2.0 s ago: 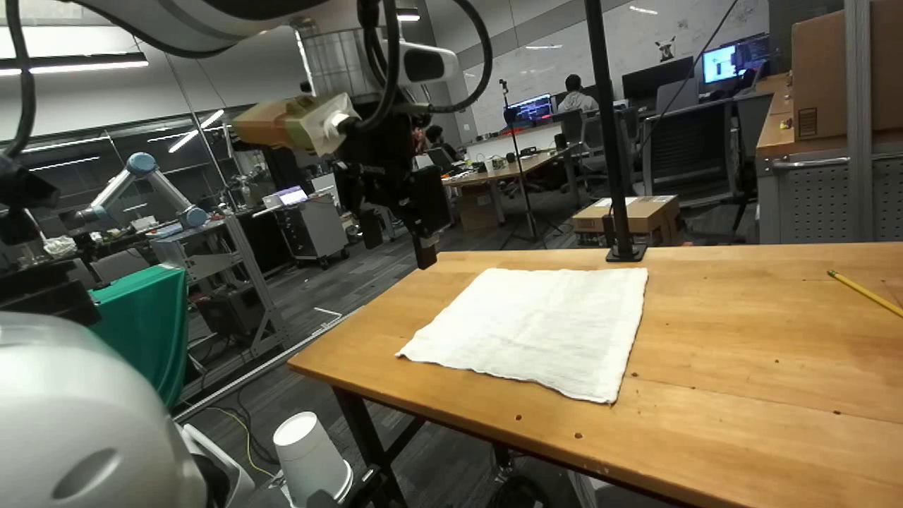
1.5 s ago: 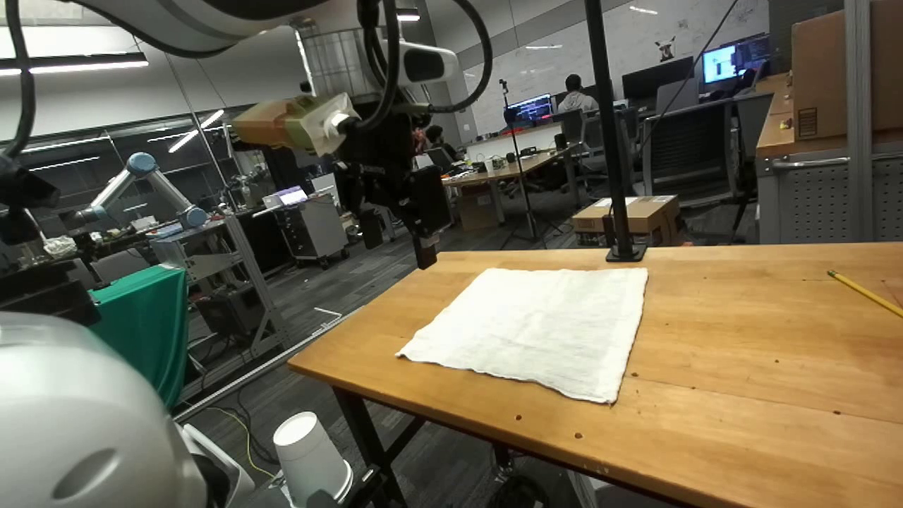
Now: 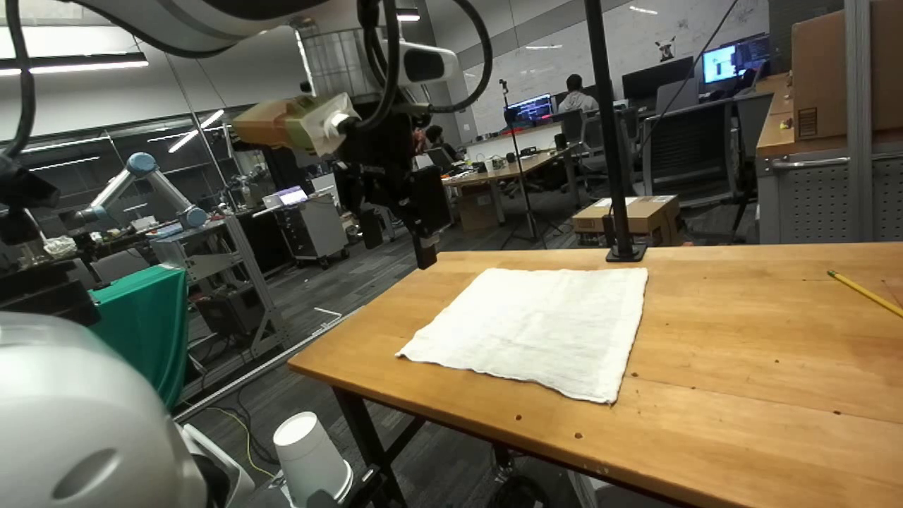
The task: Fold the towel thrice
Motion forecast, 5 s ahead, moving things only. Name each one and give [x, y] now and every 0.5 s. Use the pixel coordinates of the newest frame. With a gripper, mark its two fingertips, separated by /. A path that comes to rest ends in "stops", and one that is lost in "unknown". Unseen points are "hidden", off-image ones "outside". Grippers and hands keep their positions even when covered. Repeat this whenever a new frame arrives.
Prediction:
gripper: [430, 264]/[380, 248] [430, 264]/[380, 248] [430, 264]/[380, 248] [440, 261]/[388, 249] [496, 256]/[440, 251] [564, 272]/[504, 266] [626, 315]/[559, 303] [616, 360]/[556, 339] [620, 375]/[562, 352] [624, 394]/[566, 369] [626, 397]/[569, 371]

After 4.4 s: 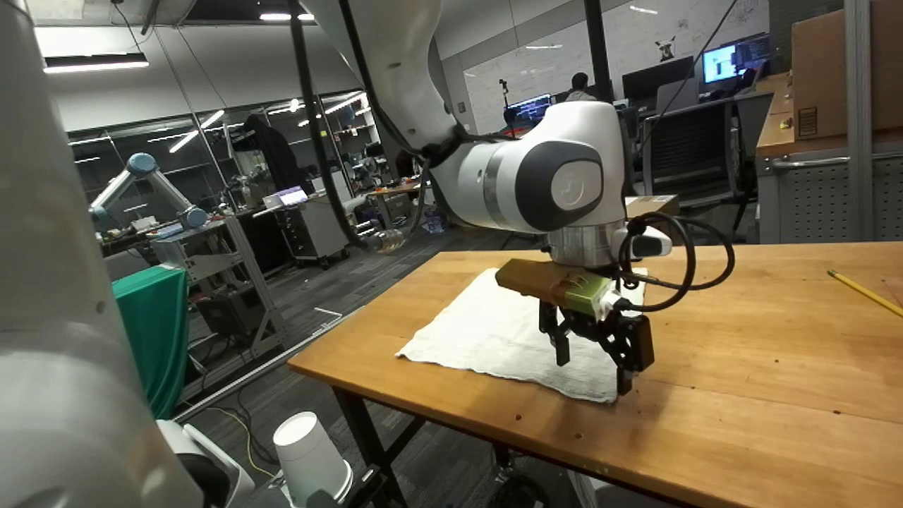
white towel: [539, 326] [539, 326] [539, 326] [539, 327] [538, 329] [536, 326] [526, 313] [525, 307] [525, 298] [524, 294] [518, 295]
gripper: [623, 391]/[566, 366] [626, 397]/[569, 371] [626, 404]/[569, 377] [623, 411]/[574, 387] [607, 401]/[591, 393] [598, 375]/[592, 372] [581, 313]/[575, 312] [550, 279]/[545, 279] [522, 255]/[517, 255] [514, 249]/[510, 250] [497, 251]/[494, 252]

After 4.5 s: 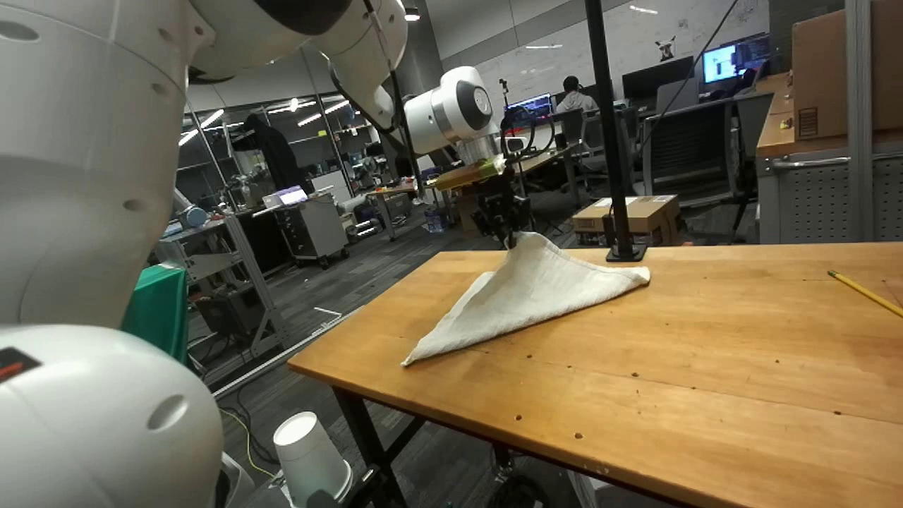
gripper: [515, 249]/[511, 250] [499, 251]/[495, 252] [482, 250]/[478, 250] [477, 255]/[461, 258] [493, 248]/[462, 254] [551, 231]/[516, 233] [614, 210]/[573, 209] [624, 205]/[583, 202] [612, 227]/[575, 222] [596, 231]/[562, 226] [604, 233]/[571, 230]

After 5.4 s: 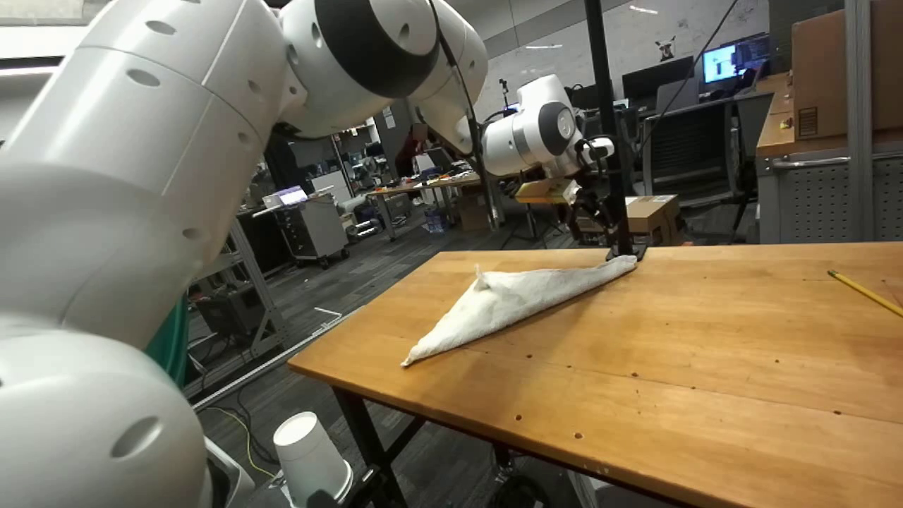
gripper: [613, 242]/[580, 239] [617, 259]/[585, 256] [620, 269]/[588, 265] [624, 271]/[591, 266] [619, 276]/[587, 270] [615, 278]/[583, 273] [605, 282]/[591, 279] [598, 273]/[597, 273] [588, 250]/[587, 250] [566, 240]/[565, 240] [544, 263]/[543, 264]

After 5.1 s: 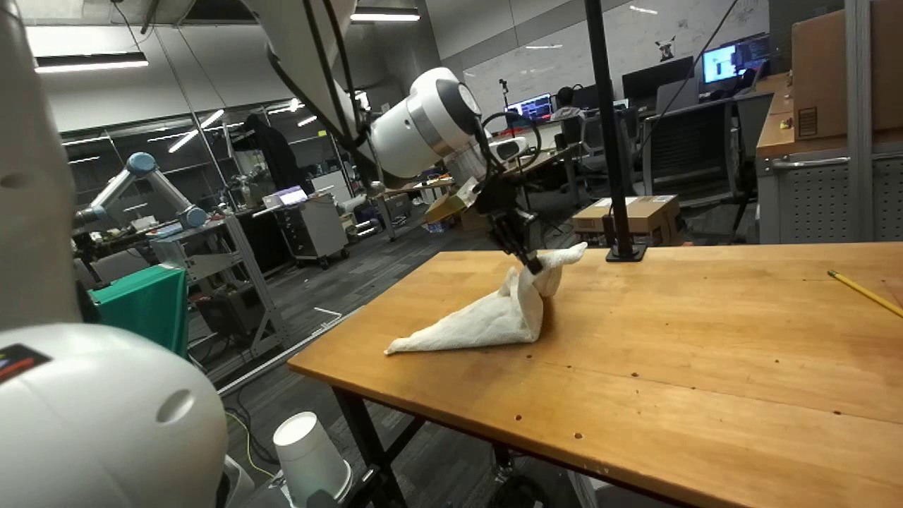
white towel: [495, 313] [489, 313] [482, 306] [473, 303] [462, 310] [452, 321] stops
gripper: [537, 271]/[536, 271] [505, 270]/[505, 270] [484, 253]/[483, 254] [455, 245]/[455, 246] [421, 258]/[421, 259] [413, 264]/[407, 272] [415, 255]/[402, 275] [443, 236]/[423, 254] [498, 208]/[466, 217] [513, 208]/[476, 208] [514, 228]/[478, 226]

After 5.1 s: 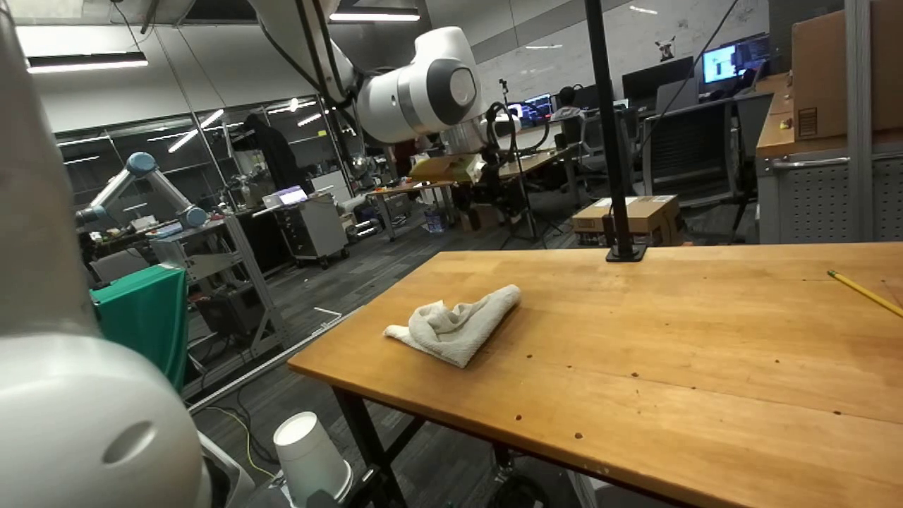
white towel: [454, 327] [454, 327] [454, 327] [454, 327] [454, 327] [454, 327] [454, 327] [456, 329] [463, 325] [468, 321] [474, 315]
gripper: [515, 233]/[479, 231] [509, 250]/[475, 248] [501, 262]/[468, 260] [508, 275]/[475, 273] [523, 285]/[488, 283] [536, 293]/[501, 290] [535, 301]/[502, 298] [526, 302]/[513, 301] [520, 287]/[519, 287] [519, 274]/[517, 274] [510, 254]/[509, 255]

